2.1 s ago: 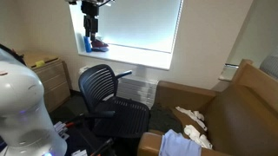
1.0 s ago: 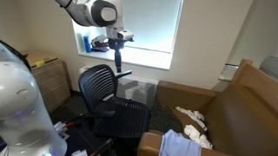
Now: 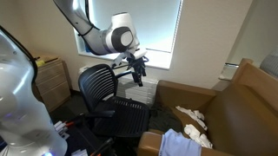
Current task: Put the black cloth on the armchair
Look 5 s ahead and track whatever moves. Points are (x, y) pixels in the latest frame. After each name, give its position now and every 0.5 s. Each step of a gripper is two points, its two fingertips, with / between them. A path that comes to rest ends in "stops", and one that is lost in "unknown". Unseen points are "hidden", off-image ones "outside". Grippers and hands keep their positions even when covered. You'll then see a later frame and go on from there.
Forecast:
gripper: (142, 85)/(144, 76) (143, 88)/(147, 79) (148, 101)/(152, 92) (158, 105)/(161, 97) (161, 111)/(165, 103) (162, 110)/(165, 102) (163, 112)/(166, 105) (163, 125)/(168, 119) (165, 126)/(170, 120) (166, 126)/(170, 119) (164, 125)/(169, 118)

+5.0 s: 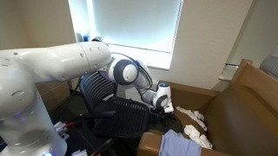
black cloth: (165, 120) (165, 120) (165, 120) (165, 120) (165, 120) (165, 120) (165, 120) (166, 118) (169, 113) (176, 108) (183, 104)
gripper: (164, 125)/(169, 118) (160, 127)/(164, 120) (160, 129)/(165, 122) (160, 131)/(165, 124) (160, 133)/(166, 126) (160, 133)/(163, 129) (164, 130)/(164, 130) (173, 116)/(173, 116) (189, 92)/(189, 92) (196, 65)/(196, 65) (197, 60)/(197, 60)

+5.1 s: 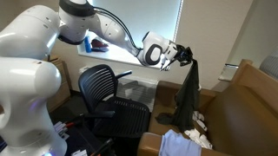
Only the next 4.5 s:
black cloth: (184, 103) (174, 109) (171, 113) (166, 109) (153, 96) (140, 85) (127, 79) (119, 91) (126, 100) (124, 105)
gripper: (195, 61)/(195, 61) (175, 74)/(175, 74) (169, 81)/(169, 81) (161, 77)/(161, 77) (147, 67)/(147, 67) (138, 51)/(138, 51) (124, 30)/(124, 30) (128, 44)/(128, 44) (127, 69)/(127, 69) (125, 77)/(127, 77)

